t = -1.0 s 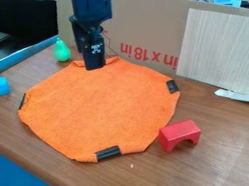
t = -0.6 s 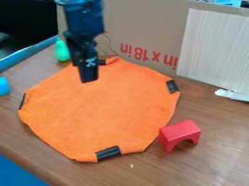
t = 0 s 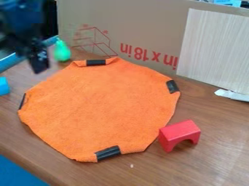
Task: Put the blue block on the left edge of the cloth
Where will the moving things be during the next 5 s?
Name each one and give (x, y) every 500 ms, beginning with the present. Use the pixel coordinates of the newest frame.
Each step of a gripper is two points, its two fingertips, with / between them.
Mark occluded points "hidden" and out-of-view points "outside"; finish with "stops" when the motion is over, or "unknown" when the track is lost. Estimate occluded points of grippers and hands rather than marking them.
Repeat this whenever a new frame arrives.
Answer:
blue block: (1, 87) (1, 87) (1, 87) (1, 87) (1, 87) (1, 87) (1, 87) (1, 87) (5, 85) (30, 81) (43, 83)
black robot gripper: (42, 72)/(35, 60) (9, 64)/(1, 56) outside outside outside outside (12, 84)/(0, 90) (9, 87)/(0, 90) (14, 87)/(0, 89) (37, 82)/(18, 85) (51, 85)/(31, 87)

